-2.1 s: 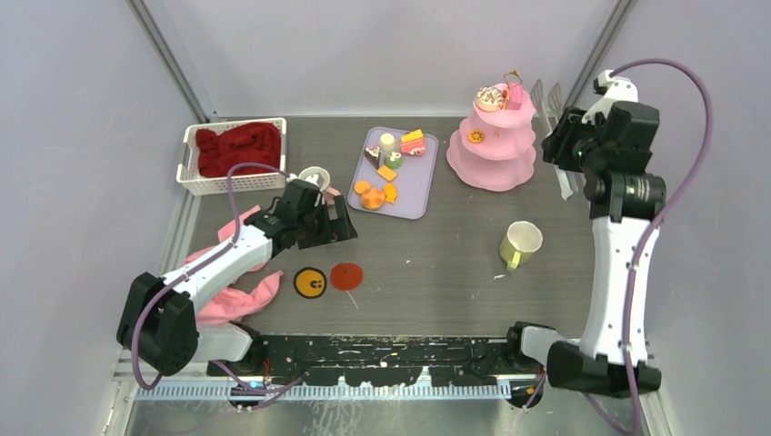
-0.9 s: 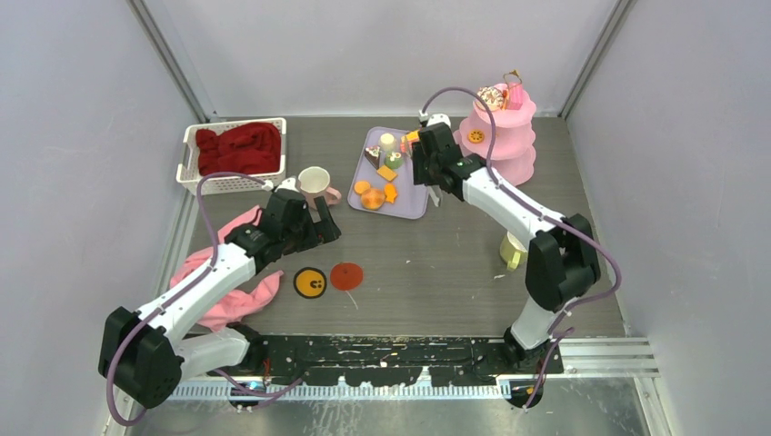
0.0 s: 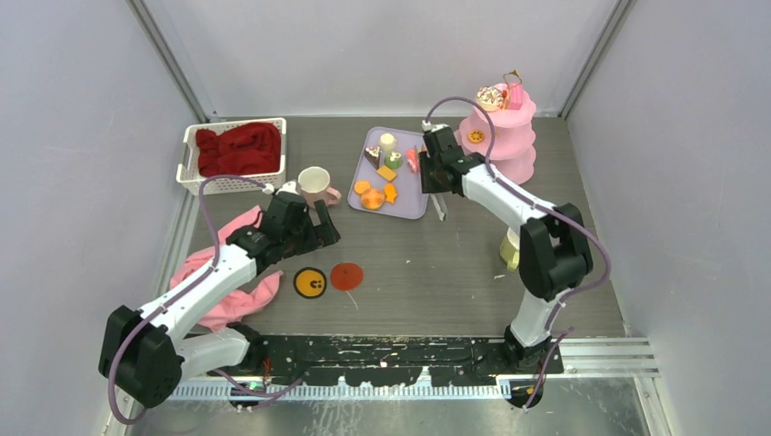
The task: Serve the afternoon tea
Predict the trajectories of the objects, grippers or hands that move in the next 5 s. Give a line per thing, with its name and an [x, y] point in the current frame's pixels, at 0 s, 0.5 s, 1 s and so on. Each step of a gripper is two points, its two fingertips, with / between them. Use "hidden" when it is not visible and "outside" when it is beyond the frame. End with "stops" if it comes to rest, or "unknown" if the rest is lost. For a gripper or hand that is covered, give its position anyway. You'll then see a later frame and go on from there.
metal tongs: [429, 183] [434, 184] [430, 189] [425, 194] [432, 198] [432, 203] [432, 207] [432, 212] [432, 214] [430, 209] [432, 206]
pink and yellow cake slice: [418, 158] [416, 162] [408, 169] [399, 174] stops
robot's right gripper: [425, 188]/[436, 186] [436, 179]/[448, 177] [419, 205]/[427, 203] [422, 194]/[432, 193] [425, 203]/[437, 201] [426, 217]/[440, 214] [426, 220]/[440, 216] [433, 215]/[449, 212] [427, 218]/[442, 217] [426, 215]/[436, 214] [425, 211]/[434, 210]

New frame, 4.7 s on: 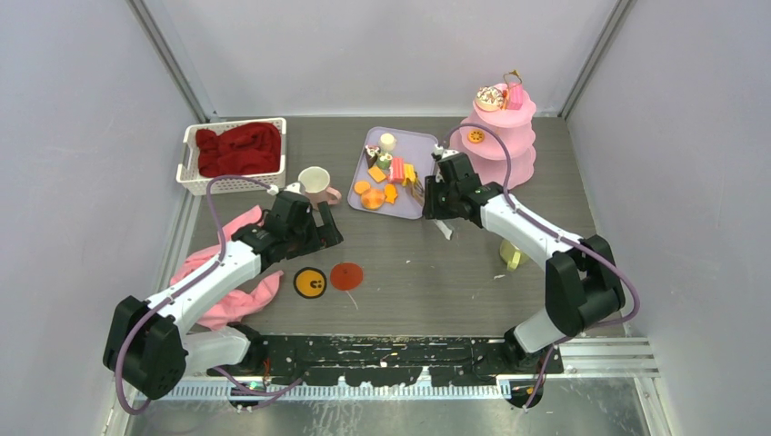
metal tongs: [429, 207] [433, 205] [430, 196] [428, 202] [439, 215] [434, 202] [426, 201] [419, 202] [416, 200] [418, 191] [418, 167]
pink and yellow cake slice: [401, 172] [399, 174] [398, 175] [404, 175] [413, 178] [404, 176] [403, 176] [403, 175] hidden [418, 163] hidden
robot's left gripper: [309, 247]/[340, 237] [325, 232]/[356, 227] [325, 235]/[356, 230] [322, 236]/[353, 231] [321, 238]/[352, 232] stops
robot's right gripper: [425, 212]/[435, 212] [429, 210]/[435, 210] [429, 203]/[436, 202] [414, 198]/[420, 198] [437, 223]/[444, 222] [430, 206]/[437, 205] [420, 213]/[427, 211] [414, 211]/[423, 209] [412, 210]/[426, 204] [421, 196]/[434, 192] [412, 174]/[425, 170]

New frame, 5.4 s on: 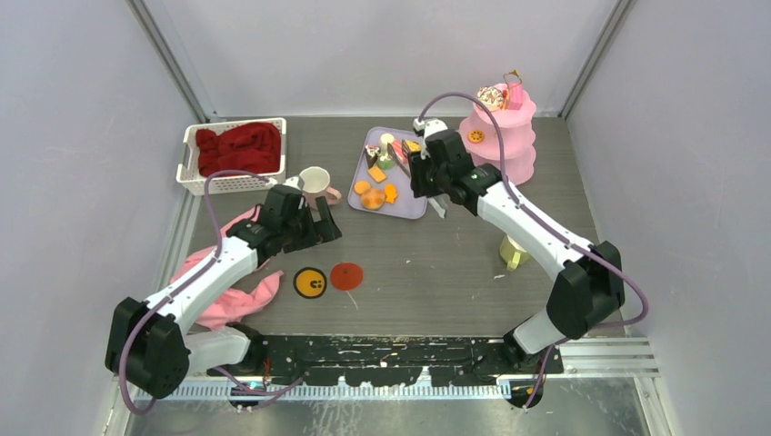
metal tongs: [418, 179] [422, 218] [413, 223] [409, 210] [411, 210] [415, 206] [424, 194] [435, 188] [463, 185] [498, 183] [515, 177]
orange fish-shaped cookie: [390, 193] [390, 193] [391, 190] [390, 187] [392, 184] [398, 180] [409, 166] [422, 160] [451, 155] [493, 154] [514, 149]
robot's right gripper: [413, 185]/[427, 182] [416, 224]/[430, 220] [410, 229]/[423, 224] [403, 217]/[417, 211] [408, 217]/[420, 212] [408, 215]/[422, 210] [416, 207]/[427, 203] [429, 195]/[441, 192] [462, 188]/[475, 188] [498, 187]/[510, 189] [508, 180]/[521, 184]

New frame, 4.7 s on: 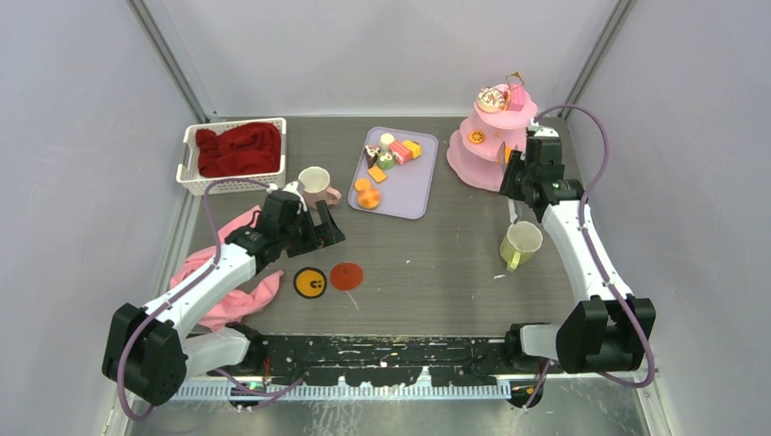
metal tongs: [510, 182] [518, 175] [526, 159] [517, 158] [511, 156] [510, 156] [520, 168] [492, 193] [415, 214] [402, 203] [396, 196]
orange fish-shaped cookie: [507, 154] [518, 146] [526, 132] [515, 131] [505, 130] [496, 129] stops
robot's left gripper: [314, 245]/[343, 236] [314, 245]/[343, 236] [315, 248]/[344, 239] [317, 244]/[346, 235] [316, 244]/[345, 235] [316, 244]/[345, 235] [318, 241]/[346, 233] [317, 239]/[346, 229] [306, 232]/[335, 220] [303, 232]/[332, 220] [298, 232]/[327, 219]
robot's right gripper: [503, 186]/[515, 189] [512, 177]/[525, 180] [520, 161]/[531, 164] [509, 160]/[520, 163] [502, 154]/[513, 157] [501, 152]/[516, 157] [511, 167]/[525, 173] [484, 200]/[496, 202] [406, 220]/[418, 217] [399, 212]/[411, 208] [392, 204]/[404, 198]

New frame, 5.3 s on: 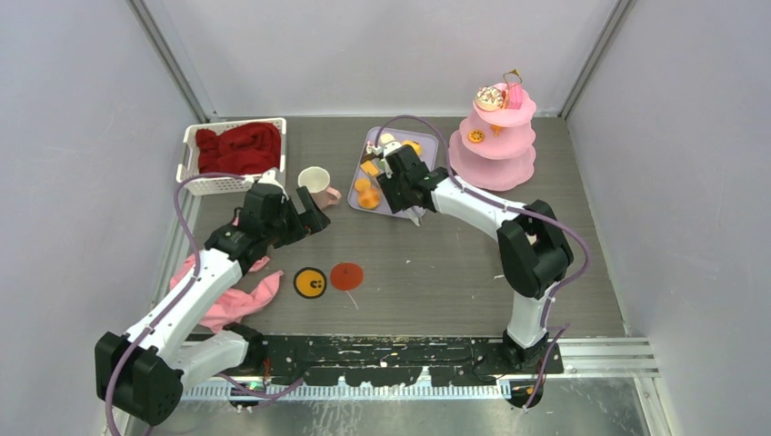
metal tongs: [395, 194] [393, 189] [395, 191] [411, 197] [462, 192] [513, 187] [517, 174] [515, 161] [513, 161] [517, 166] [500, 185]
rectangular orange biscuit: [370, 167] [370, 166] [373, 167] [392, 173] [452, 163] [512, 153] [517, 144] [513, 135] stops
robot's right gripper: [392, 205]/[405, 198] [387, 198]/[399, 191] [388, 198]/[398, 192] [403, 206]/[414, 200] [451, 202]/[465, 200] [509, 192]/[523, 194] [509, 175]/[522, 178] [509, 165]/[521, 168] [506, 164]/[522, 168] [512, 164]/[528, 168] [499, 189]/[511, 192]

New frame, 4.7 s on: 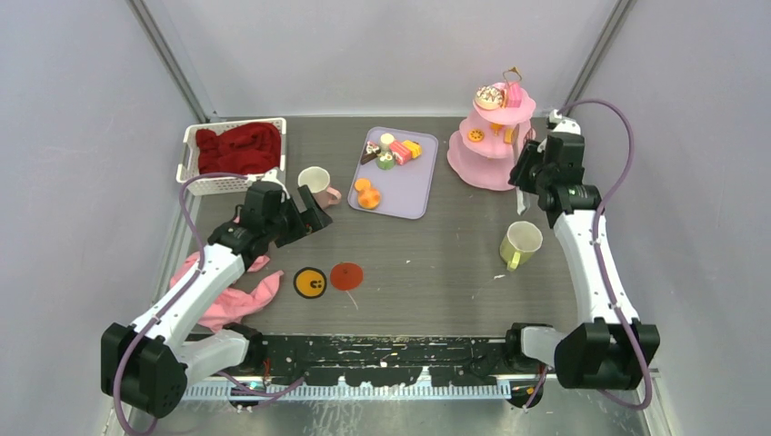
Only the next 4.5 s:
metal tongs: [522, 171] [472, 195] [400, 202] [388, 190] [408, 196] [424, 195] [419, 216] [418, 209] [413, 204] [409, 200]
round orange biscuit: [363, 184] [363, 184] [363, 184] [366, 183] [386, 178] [397, 179] [398, 179] [396, 177] [394, 173] [392, 169]
robot's right gripper: [513, 172]/[527, 176] [456, 204]/[467, 204] [393, 203]/[402, 201] [380, 199]/[388, 197] [400, 202]/[407, 200] [420, 200]/[428, 198] [418, 223]/[430, 219] [416, 219]/[428, 214] [408, 211]/[421, 206] [404, 208]/[418, 203]

